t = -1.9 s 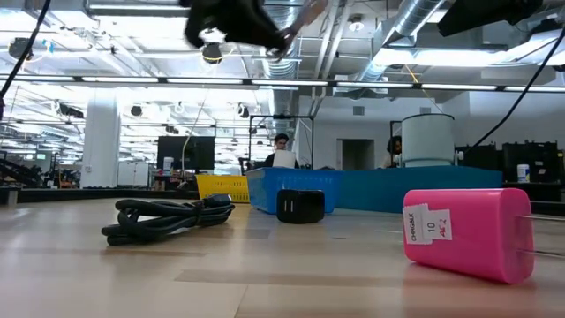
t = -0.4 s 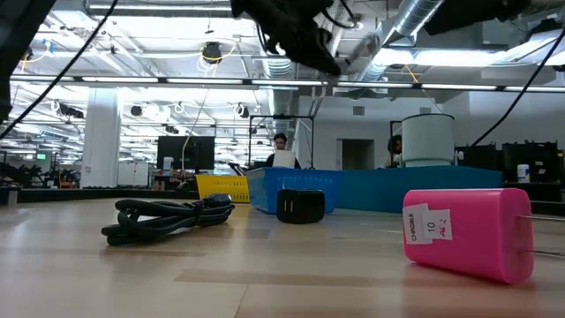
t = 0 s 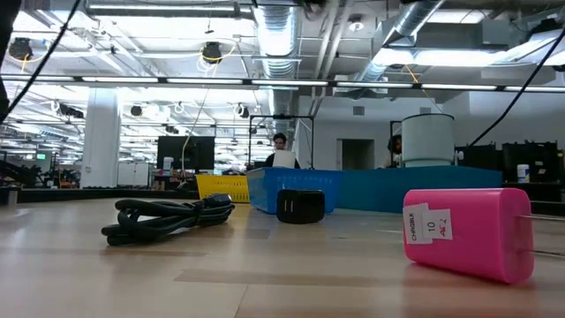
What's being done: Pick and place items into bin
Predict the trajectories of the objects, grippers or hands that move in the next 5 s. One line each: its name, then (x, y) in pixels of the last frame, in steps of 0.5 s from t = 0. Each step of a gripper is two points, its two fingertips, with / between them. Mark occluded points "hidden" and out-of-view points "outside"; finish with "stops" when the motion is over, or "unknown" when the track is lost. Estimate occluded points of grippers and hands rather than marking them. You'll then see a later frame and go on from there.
white coiled cable: (313, 3) hidden hidden hidden hidden hidden hidden hidden (374, 85) (391, 112) hidden
robot's left gripper: (327, 3)/(326, 3) outside outside outside outside outside outside outside (282, 9)/outside (267, 20)/(252, 0) (269, 16)/outside
robot's right gripper: outside/(401, 2) outside outside outside outside outside outside outside (358, 50)/(359, 51) (393, 111)/(395, 112) (389, 131)/(393, 131)

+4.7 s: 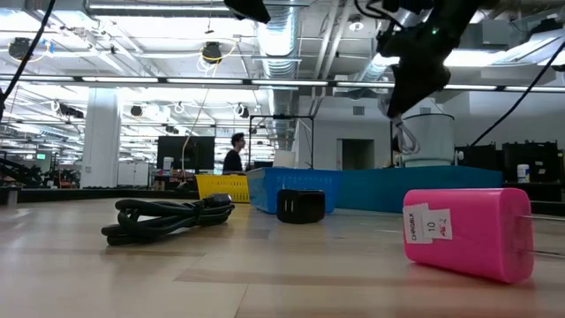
black coiled cable: (168, 219) (168, 219) (168, 219) (168, 219) (168, 219) (168, 219) (168, 219) (181, 220) (216, 184) (238, 148) hidden
robot's left gripper: (269, 20)/outside (267, 14)/outside (216, 62)/(175, 35) (178, 128)/(123, 117) (216, 111)/(164, 117) (223, 169)/(168, 183) (227, 211)/(168, 223) (228, 214)/(188, 223) (219, 211)/(213, 213) (239, 128)/(236, 130) outside
robot's right gripper: (391, 117)/(393, 118) (387, 132)/(393, 131) (397, 89)/(402, 94) (411, 70)/(413, 77) (420, 75)/(421, 81) (432, 74)/(431, 80) (442, 72)/(439, 79) (442, 73)/(440, 79) (441, 70)/(439, 78) (420, 51)/(421, 62) outside

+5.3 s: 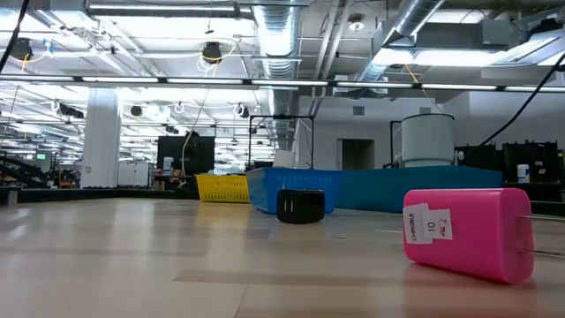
black coiled cable: hidden hidden hidden hidden hidden hidden hidden hidden (392, 69) (421, 132) hidden
robot's right gripper: outside outside outside outside outside outside outside outside (358, 64)/(358, 65) (382, 126)/(383, 126) (379, 127)/(382, 127)

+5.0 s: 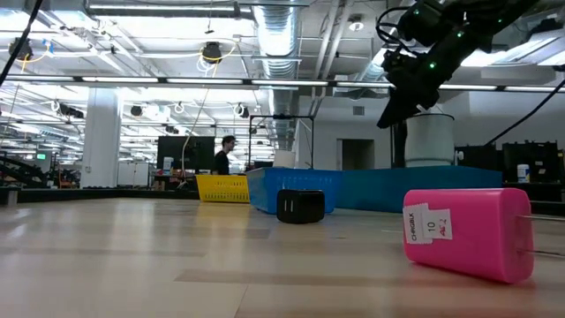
pink charger block: (469, 234) (469, 234) (469, 234) (469, 234) (469, 234) (469, 234) (469, 234) (471, 233) (481, 230) (429, 201) (377, 173)
robot's right gripper: (379, 127)/(382, 127) (377, 126)/(383, 129) (438, 119)/(421, 133) (466, 72)/(459, 107) (469, 117)/(475, 158) (381, 106)/(398, 149) (396, 130)/(431, 163) (423, 182)/(468, 203) (464, 295)/(510, 292) (481, 301)/(509, 296) (400, 224)/(429, 229)

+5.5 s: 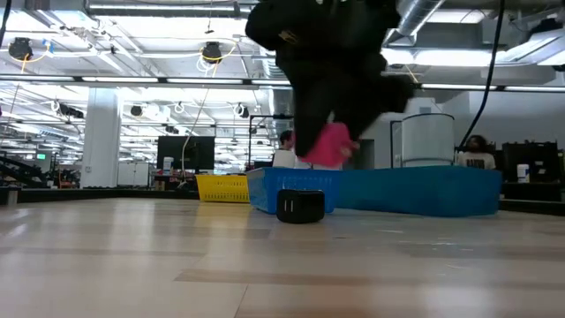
pink charger block: (325, 144) (309, 141) (297, 138) hidden hidden hidden hidden hidden hidden hidden hidden
robot's left gripper: outside outside outside outside outside (249, 88)/(254, 65) (289, 101)/(304, 65) (288, 104)/(307, 78) (307, 123)/(331, 107) (300, 147)/(323, 138) (299, 161)/(322, 154)
robot's right gripper: (308, 158)/(331, 165) (288, 143)/(306, 148) (283, 144)/(302, 149) (286, 134)/(306, 140) (399, 81)/(402, 82) (430, 60)/(426, 61) (440, 46)/(430, 49) (461, 6)/(450, 15) outside/(456, 8) stops

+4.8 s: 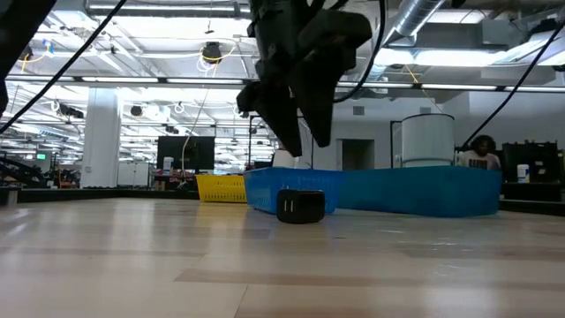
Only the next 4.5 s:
black charger block: (300, 206) (300, 206) (309, 207) (314, 208) (314, 208) (314, 208) (312, 208) (314, 201) (327, 163) (300, 132)
robot's left gripper: (301, 153)/(325, 145) (297, 182)/(321, 177) (295, 188)/(319, 184) (309, 186)/(337, 178) (308, 185)/(336, 179) (308, 184)/(337, 179) (296, 228)/(326, 228) (296, 235)/(324, 237) (328, 188)/(342, 191) (285, 128)/(293, 133)

